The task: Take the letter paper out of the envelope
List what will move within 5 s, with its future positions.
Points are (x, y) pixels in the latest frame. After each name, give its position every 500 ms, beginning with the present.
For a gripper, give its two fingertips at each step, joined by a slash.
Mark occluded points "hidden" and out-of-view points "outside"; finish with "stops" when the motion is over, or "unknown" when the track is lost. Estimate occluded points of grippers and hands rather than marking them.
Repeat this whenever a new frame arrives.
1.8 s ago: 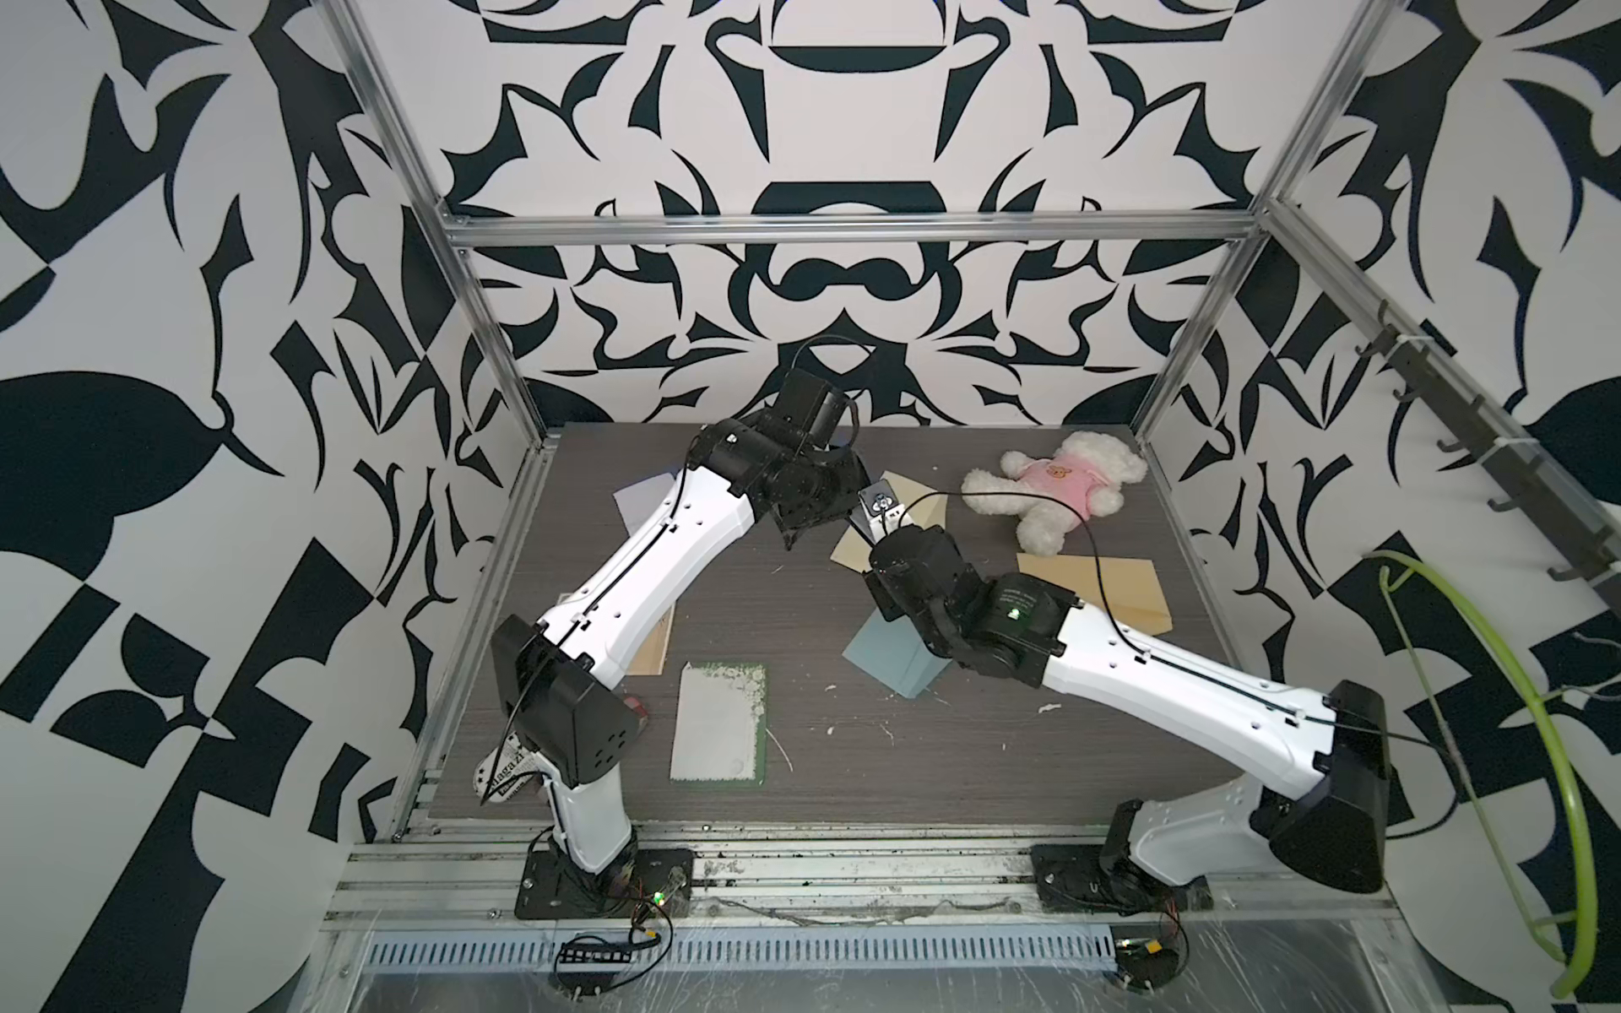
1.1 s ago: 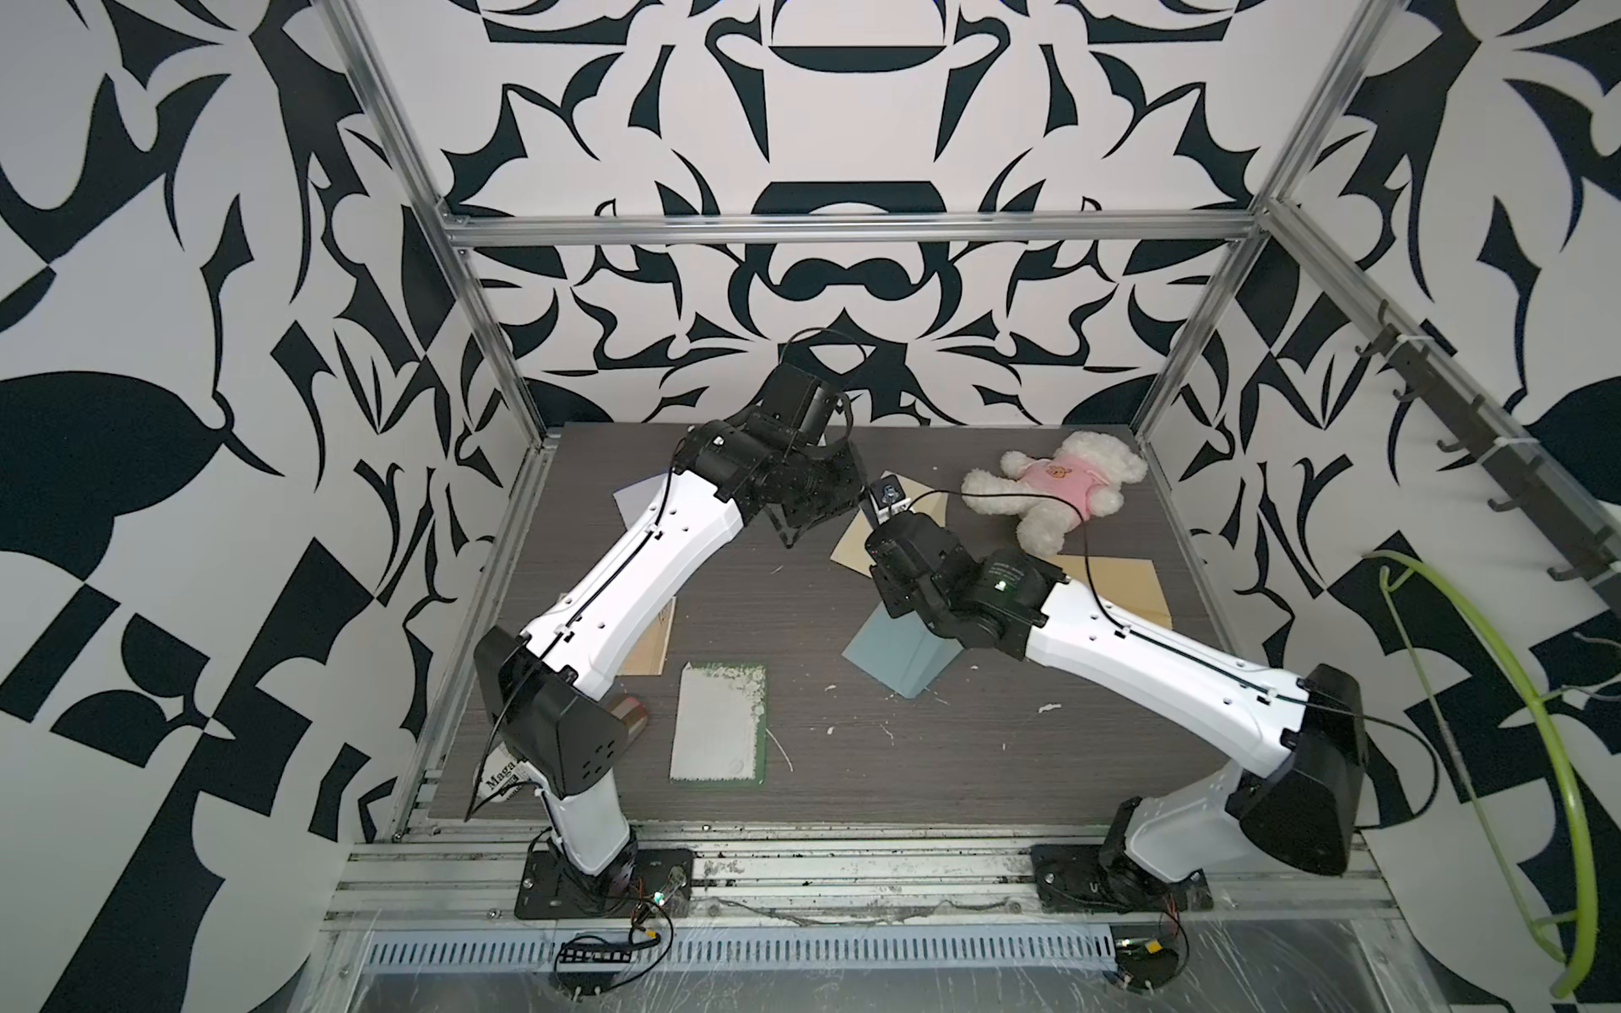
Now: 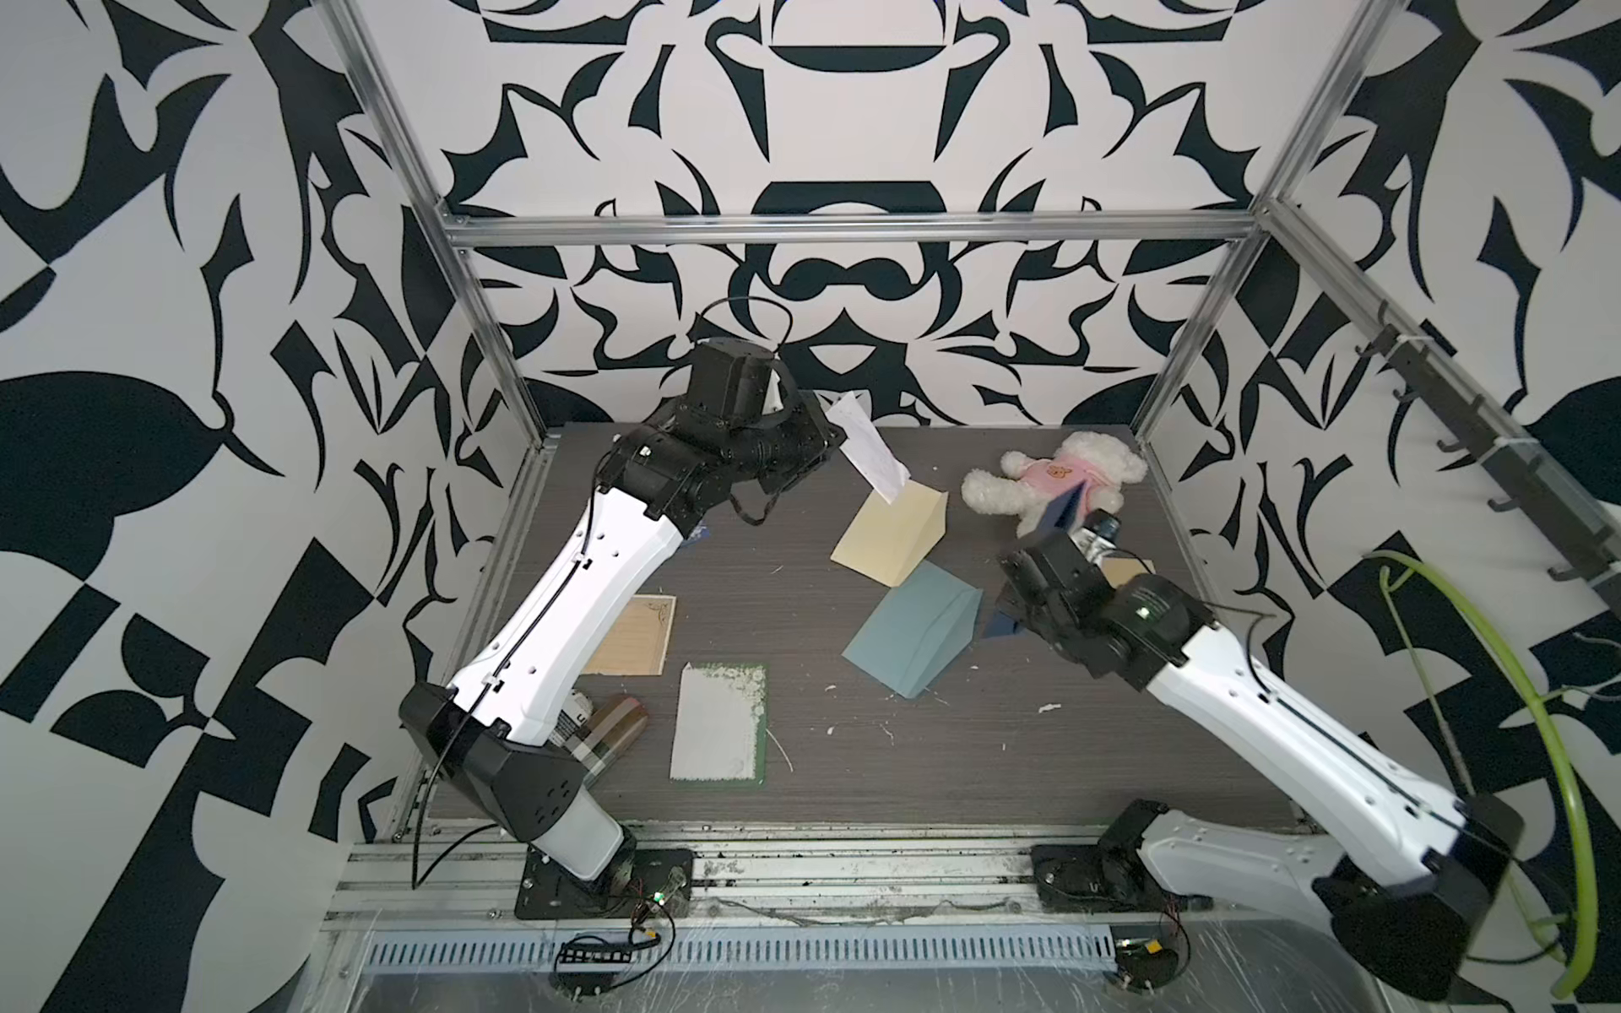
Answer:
dark blue envelope: (1044, 560) (1082, 669) (1053, 702) stops
red-bordered letter paper: (866, 446) (869, 509) (866, 523) (867, 524) (882, 501) stops
left gripper: (843, 433)/(843, 438) (848, 494)/(848, 499) (847, 508)/(847, 513) (846, 508)/(846, 513) (856, 481)/(856, 486) stops
right gripper: (1021, 560)/(1028, 555) (1046, 669)/(1051, 664) (1030, 697)/(1035, 689) (1022, 658)/(1028, 655) (991, 525)/(1004, 548) (970, 514)/(982, 540) (949, 503)/(960, 533) (933, 496)/(944, 528) (936, 507)/(953, 533) (936, 494)/(951, 527) (935, 494)/(949, 527)

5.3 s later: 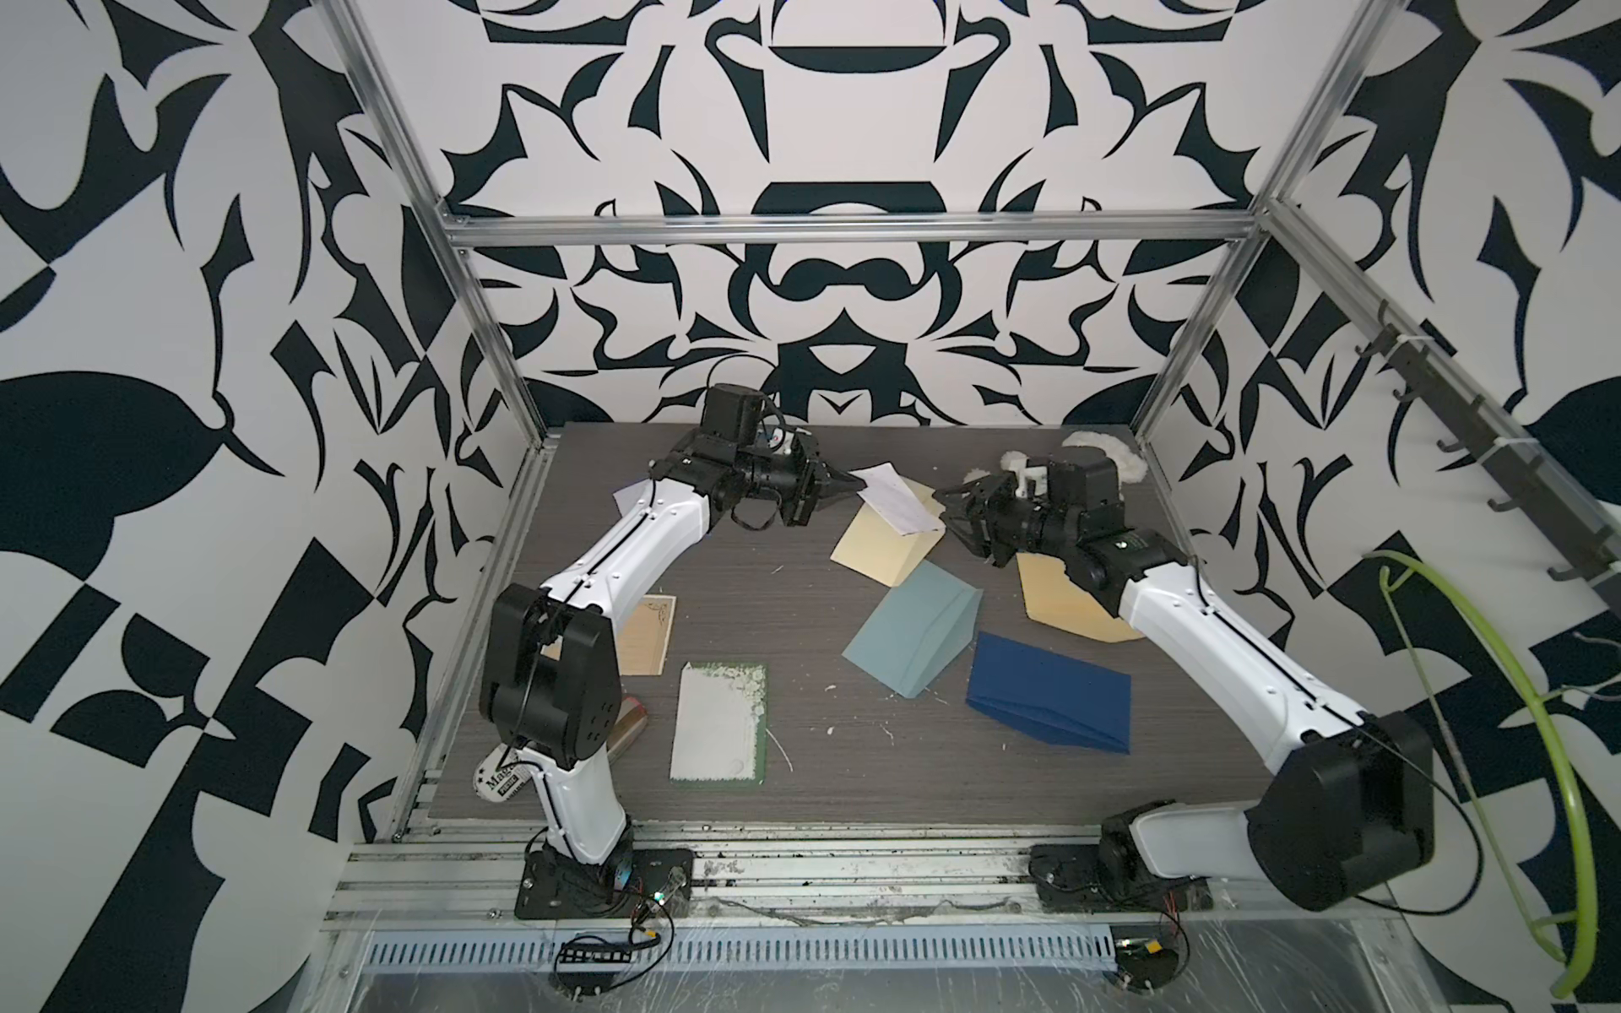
left gripper: (866, 481)/(866, 486) (869, 484)/(869, 489) (869, 484)/(869, 489) (869, 484)/(869, 489) (871, 492)/(871, 497) (871, 490)/(871, 495) (875, 491)/(875, 496) (876, 490)/(876, 495) (864, 464)/(851, 492) (858, 442)/(841, 469) (860, 455)/(855, 465)
right gripper: (935, 494)/(947, 527) (932, 501)/(947, 527) (932, 506)/(945, 527) (929, 506)/(940, 529) (932, 509)/(942, 525) (932, 517)/(940, 528) (926, 511)/(936, 527) (924, 514)/(931, 525) (934, 489)/(937, 495) (937, 462)/(938, 469) (912, 465)/(912, 471)

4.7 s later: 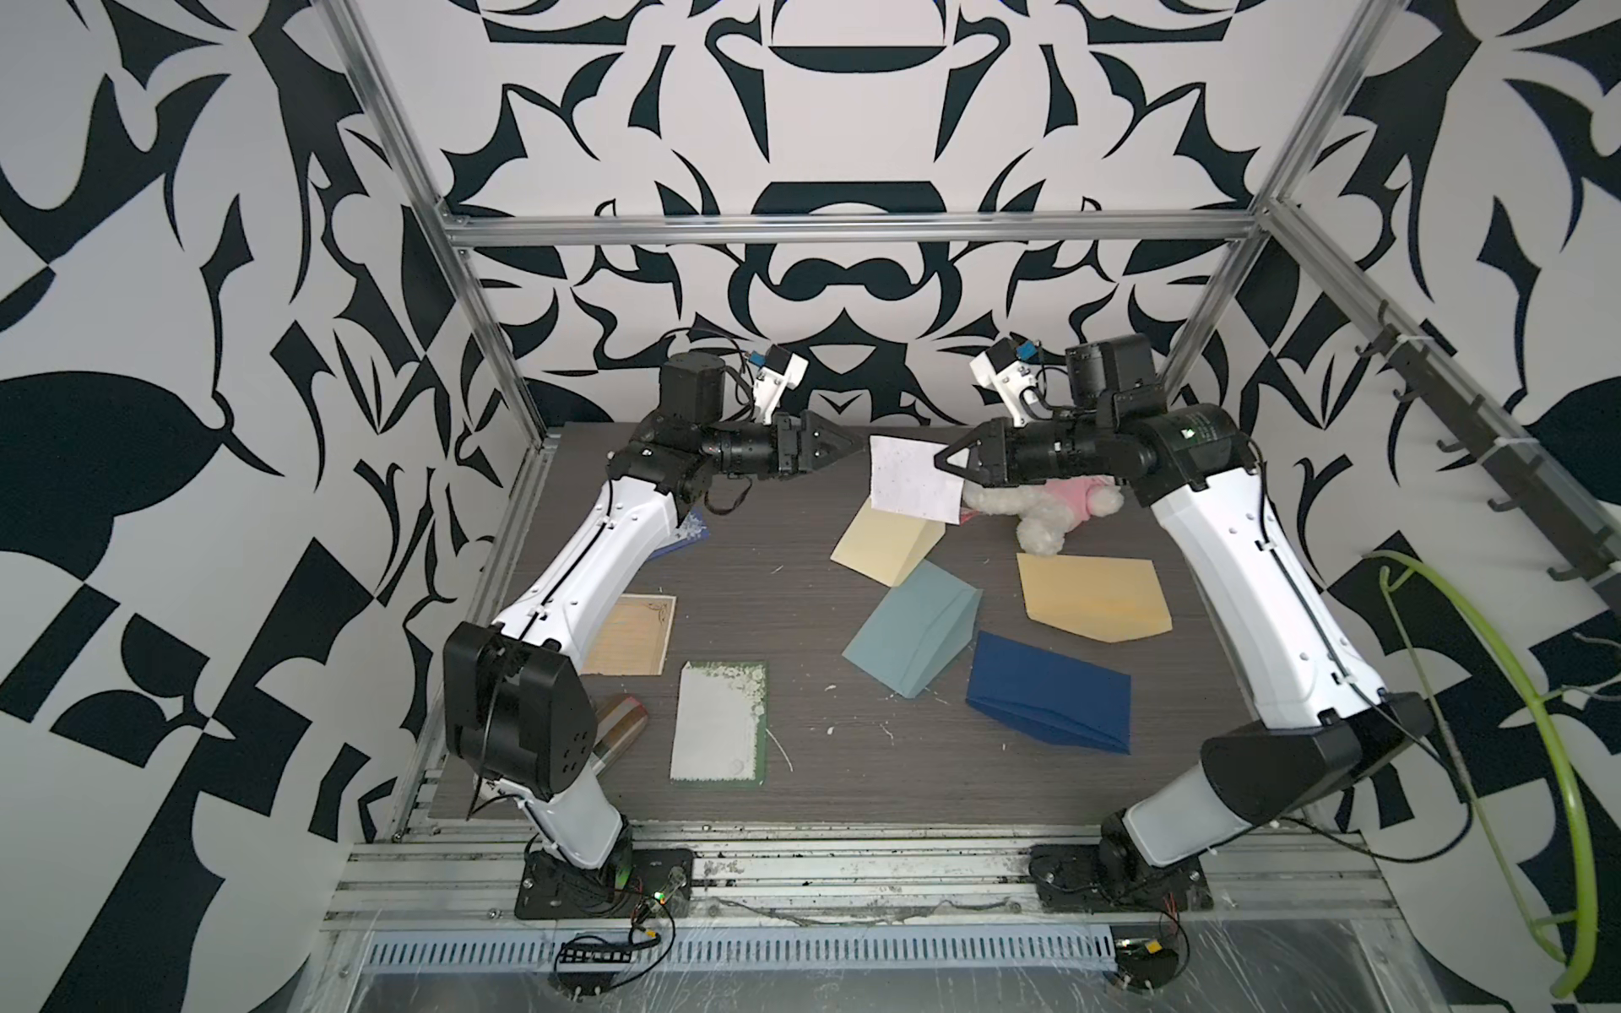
red-bordered letter paper: (917, 479) (885, 494) (856, 477) (831, 484) (828, 491) (833, 504) (832, 508) (831, 512) (824, 516) (749, 524) (757, 576)
left gripper: (859, 438)/(846, 453) (860, 464)/(858, 472) (852, 483)/(852, 490) (846, 506)/(846, 512) (846, 509)/(846, 514) (828, 504)/(828, 509) (824, 508)/(824, 513) (820, 512)/(820, 517) (809, 518)/(809, 523) (754, 515)/(755, 522) (764, 563)/(770, 565)
right gripper: (935, 456)/(935, 463) (900, 464)/(900, 470) (880, 443)/(880, 451) (861, 431)/(861, 438) (854, 436)/(854, 443) (861, 448)/(861, 453) (857, 455)/(857, 461) (853, 462)/(853, 469) (868, 466)/(871, 476) (932, 467)/(942, 492) (933, 496)/(944, 519)

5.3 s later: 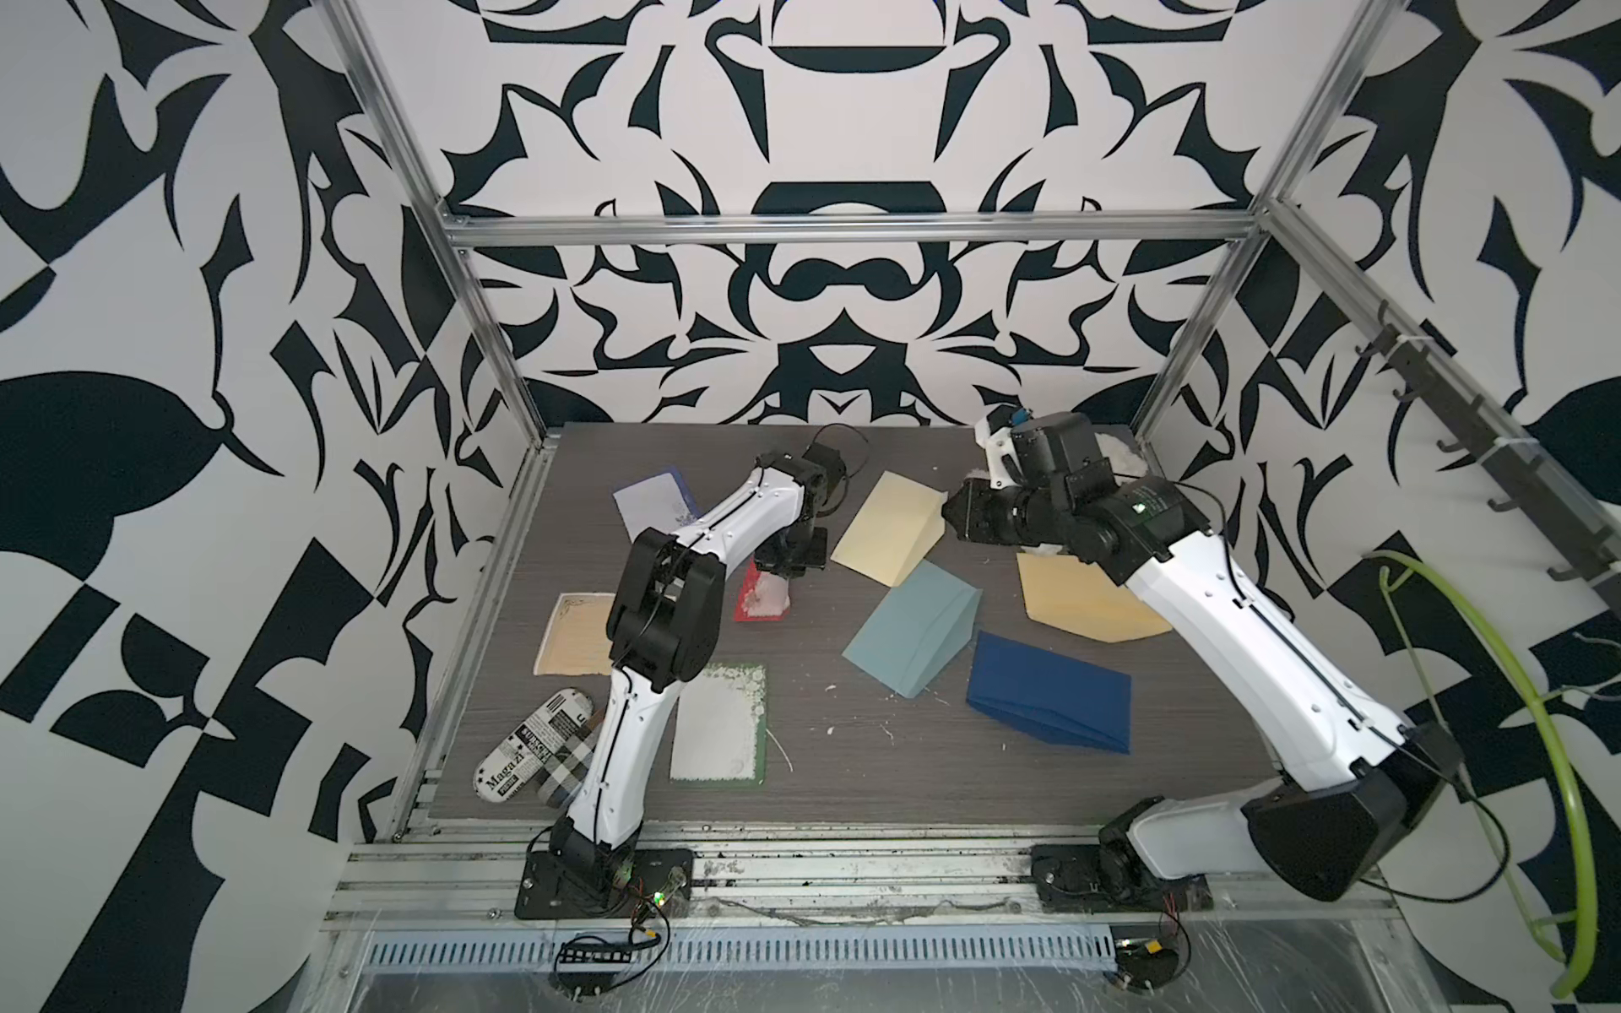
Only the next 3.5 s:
left gripper: (778, 575)/(785, 575) (773, 581)/(801, 578) (768, 580)/(817, 571) (748, 530)/(793, 534) (683, 495)/(713, 534) (625, 562)/(660, 599) (630, 581)/(665, 614) (635, 580)/(671, 611)
right gripper: (945, 504)/(955, 527) (946, 513)/(956, 536) (961, 526)/(971, 552) (991, 539)/(998, 569) (1025, 561)/(1034, 596) (1012, 580)/(1026, 616) (1004, 603)/(1021, 636) (1013, 598)/(1029, 633)

